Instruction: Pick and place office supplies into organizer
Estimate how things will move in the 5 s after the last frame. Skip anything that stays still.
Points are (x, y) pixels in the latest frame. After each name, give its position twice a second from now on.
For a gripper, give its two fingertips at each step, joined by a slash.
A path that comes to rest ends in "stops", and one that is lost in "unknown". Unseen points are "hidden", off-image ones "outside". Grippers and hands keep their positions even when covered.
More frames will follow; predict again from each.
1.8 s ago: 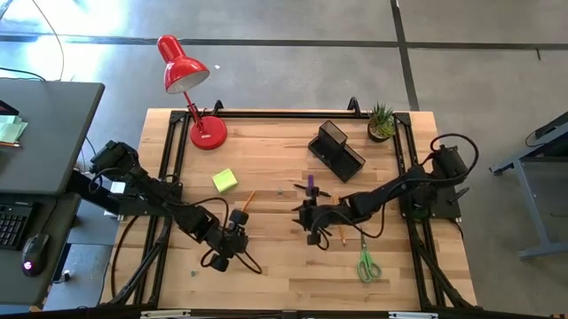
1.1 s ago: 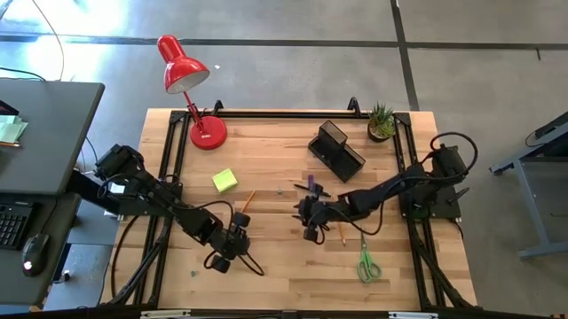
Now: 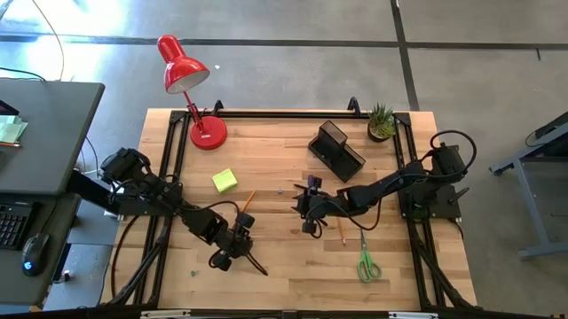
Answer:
robot's left gripper: (249, 243)/(246, 250) (251, 244)/(248, 251) (253, 241)/(249, 248) (253, 241)/(249, 248) (252, 242)/(249, 247) (251, 243)/(251, 244) (253, 239)/(253, 242) stops

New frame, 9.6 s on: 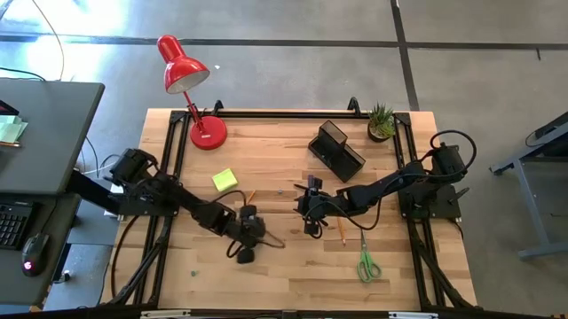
robot's left gripper: (262, 238)/(262, 242) (264, 234)/(263, 239) (258, 238)/(254, 241) (261, 234)/(257, 237) (255, 236)/(251, 239) (256, 246)/(253, 250) (262, 247)/(259, 251) (262, 242)/(263, 246) (260, 238)/(263, 241) (251, 235)/(254, 238) (254, 242)/(258, 245)

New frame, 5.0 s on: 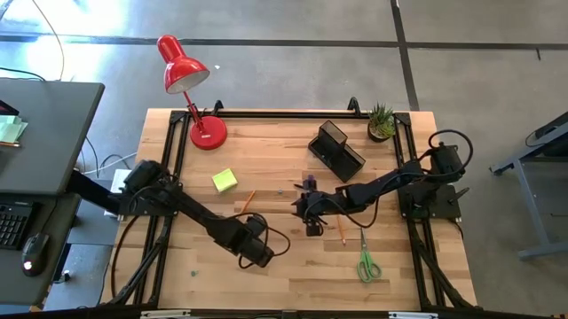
robot's left gripper: (254, 242)/(258, 245) (255, 244)/(259, 248) (254, 245)/(256, 249) (254, 208)/(257, 213) (245, 211)/(247, 216) (245, 222)/(245, 228) (248, 225)/(248, 231) (248, 232)/(248, 238) stops
robot's right gripper: (292, 214)/(292, 206) (292, 214)/(292, 206) (291, 214)/(291, 206) (287, 218)/(288, 211) (266, 243)/(267, 235) (245, 250)/(249, 239) (245, 253)/(248, 245) (247, 256)/(250, 249) (251, 253)/(255, 246) (251, 251)/(255, 244) (252, 248)/(253, 248)

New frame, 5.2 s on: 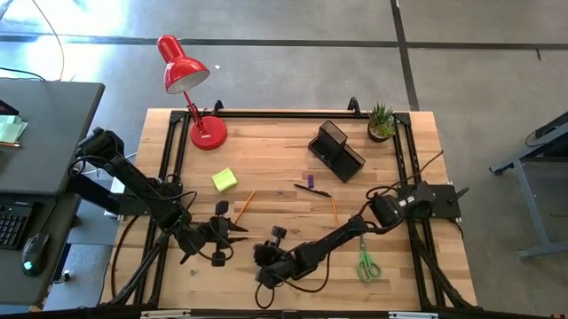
robot's left gripper: (248, 232)/(248, 238) (245, 235)/(245, 241) (247, 218)/(248, 223) (256, 206)/(257, 211) stops
robot's right gripper: (255, 245)/(256, 245) (295, 202)/(295, 201) (321, 161)/(321, 161) (326, 145)/(327, 145) (323, 149)/(326, 146) (308, 171)/(311, 166) (286, 187)/(287, 181) (279, 191)/(280, 186) (279, 194)/(280, 190) stops

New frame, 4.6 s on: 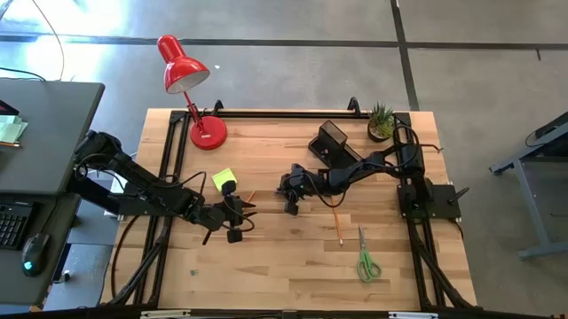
robot's right gripper: (277, 192)/(277, 191) (276, 190)/(276, 190) (274, 190)/(274, 188) (273, 191)/(275, 185) (273, 190)/(274, 186) (274, 191)/(274, 191) (275, 193)/(275, 193) (290, 176)/(290, 176) (311, 154)/(311, 154) (315, 152)/(316, 150) (310, 158)/(313, 154)

